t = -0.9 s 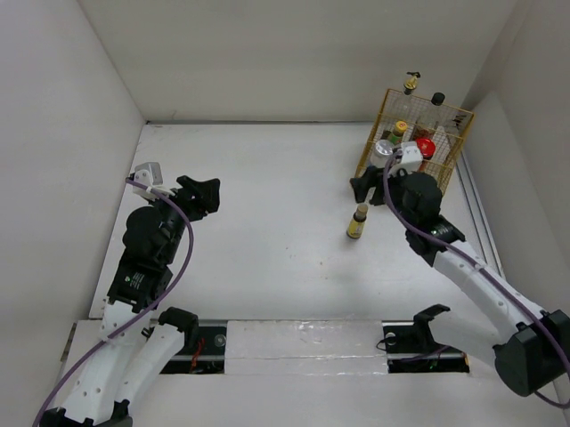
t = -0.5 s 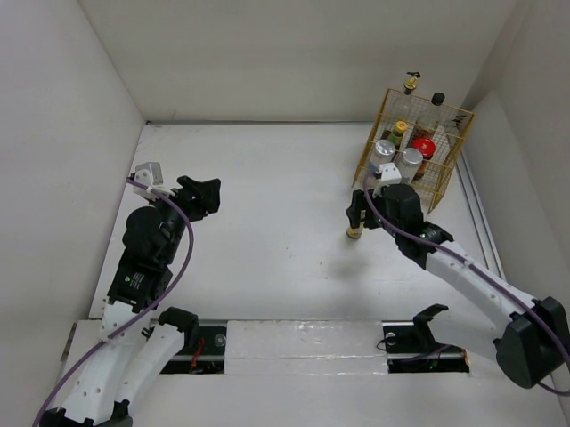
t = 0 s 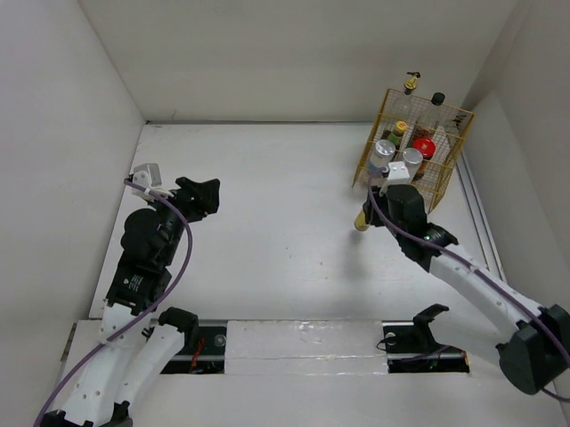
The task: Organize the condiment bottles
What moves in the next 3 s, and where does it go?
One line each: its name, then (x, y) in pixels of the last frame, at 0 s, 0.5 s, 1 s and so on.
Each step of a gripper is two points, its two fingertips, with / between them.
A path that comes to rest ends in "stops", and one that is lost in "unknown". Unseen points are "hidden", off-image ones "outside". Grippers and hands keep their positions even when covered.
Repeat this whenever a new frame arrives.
small yellow-label bottle: (365, 215) hidden hidden (427, 176) (423, 179) (421, 181) hidden
robot's left gripper: (192, 185)/(216, 179) (195, 185)/(219, 180) (197, 186)/(227, 181) stops
robot's right gripper: (365, 203)/(375, 202) (444, 154)/(456, 158) (443, 151)/(454, 155) (433, 160)/(443, 163) (428, 161)/(443, 167) (431, 144)/(460, 155) (309, 170)/(332, 153)

